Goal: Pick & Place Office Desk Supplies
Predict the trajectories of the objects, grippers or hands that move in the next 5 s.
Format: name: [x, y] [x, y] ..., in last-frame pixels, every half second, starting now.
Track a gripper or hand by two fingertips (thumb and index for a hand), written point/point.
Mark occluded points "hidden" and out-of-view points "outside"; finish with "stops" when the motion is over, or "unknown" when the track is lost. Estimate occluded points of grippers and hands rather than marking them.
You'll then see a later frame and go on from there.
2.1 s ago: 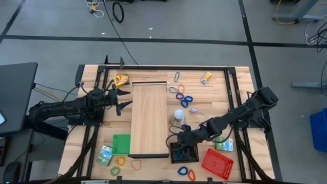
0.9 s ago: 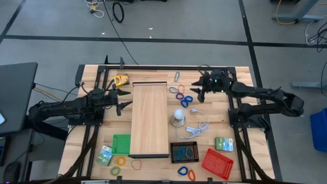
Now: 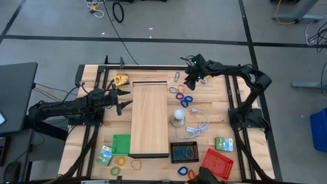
orange rubber band: [181, 89] [181, 89] [181, 89] [181, 89] [182, 88] [186, 84] [191, 86] [196, 106] [196, 126] [190, 143] [187, 149]
robot's right gripper: [184, 83]/[185, 80] [182, 87]/[183, 84] [183, 88]/[185, 84] [182, 90]/[183, 89] [184, 87]/[184, 86] [188, 78]/[188, 78] [189, 85]/[189, 85] [191, 110]/[191, 110] [197, 129]/[197, 129] [188, 143]/[188, 143] [186, 147]/[186, 146]

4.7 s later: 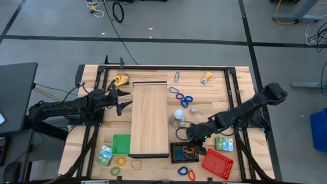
human hand: outside outside outside outside outside outside outside [202, 178]/[200, 168] [199, 178]/[196, 168] [197, 178]/[194, 168] [196, 180]/[194, 172]
robot's right gripper: [188, 147]/[188, 147] [186, 147]/[186, 144] [183, 145]/[182, 138] [185, 120]/[186, 113] [185, 93]/[187, 87] [182, 82]/[184, 76] [178, 78]/[179, 73] [179, 80]/[179, 74] [177, 82]/[177, 77] [178, 83]/[177, 78] [178, 84]/[178, 81]

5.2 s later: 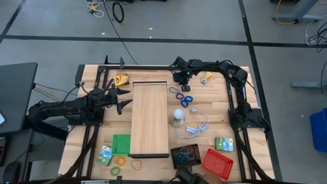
blue rubber band: hidden [177, 77] [177, 77] [177, 77] hidden hidden hidden hidden hidden [159, 73] [169, 68]
human hand: [196, 181]/[194, 174] [195, 180]/[195, 172] [192, 177]/[192, 168] [190, 176]/[190, 169] [189, 179]/[189, 171] [189, 180]/[189, 173] outside outside outside outside outside
robot's right gripper: [180, 85]/[180, 84] [181, 83]/[181, 82] [177, 81]/[177, 75] [177, 83]/[176, 78] [176, 85]/[176, 80] [177, 85]/[177, 85] [177, 88]/[177, 88] [176, 78]/[176, 78] [169, 69]/[169, 69] [158, 73]/[158, 73] [169, 72]/[169, 72]

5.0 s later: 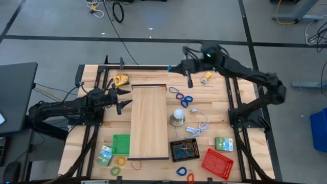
blue rubber band: [169, 68] [186, 91] [192, 124] [186, 141] [185, 147] [186, 149] [187, 150] stops
robot's right gripper: [169, 72]/[169, 72] [185, 93]/[185, 93] [191, 125]/[191, 125] [186, 144]/[186, 144] [184, 150]/[184, 150] [184, 152]/[183, 147] [183, 150]/[183, 144] [188, 151]/[188, 145] [187, 151]/[188, 145] [189, 130]/[190, 125] [194, 106]/[196, 101]

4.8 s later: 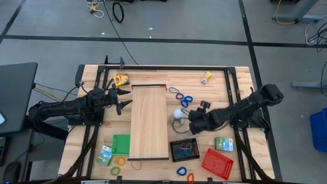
blue rubber band: [174, 90] [174, 90] [174, 90] [174, 90] [174, 90] [174, 90] [174, 90] [174, 89] [175, 82] [172, 77] [170, 71]
robot's right gripper: [193, 115]/[194, 111] [188, 96]/[190, 92] [180, 88]/[181, 84] [176, 90]/[177, 86] [176, 90]/[177, 86] [176, 91]/[177, 87] [176, 91]/[176, 90] [177, 88]/[177, 88] [178, 80]/[178, 80] [171, 73]/[171, 73] [166, 73]/[166, 73]

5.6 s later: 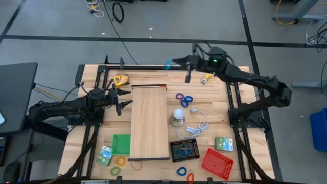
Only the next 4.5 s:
blue rubber band: [169, 64] [187, 85] [192, 113] [189, 138] [186, 147] stops
robot's right gripper: [172, 61]/[172, 61] [192, 79]/[192, 79] [192, 110]/[192, 110] [192, 134]/[192, 134] [188, 143]/[188, 143] [188, 146]/[188, 145] [189, 148]/[188, 144] [186, 147]/[185, 143] [176, 134]/[176, 129] [170, 122]/[171, 116]

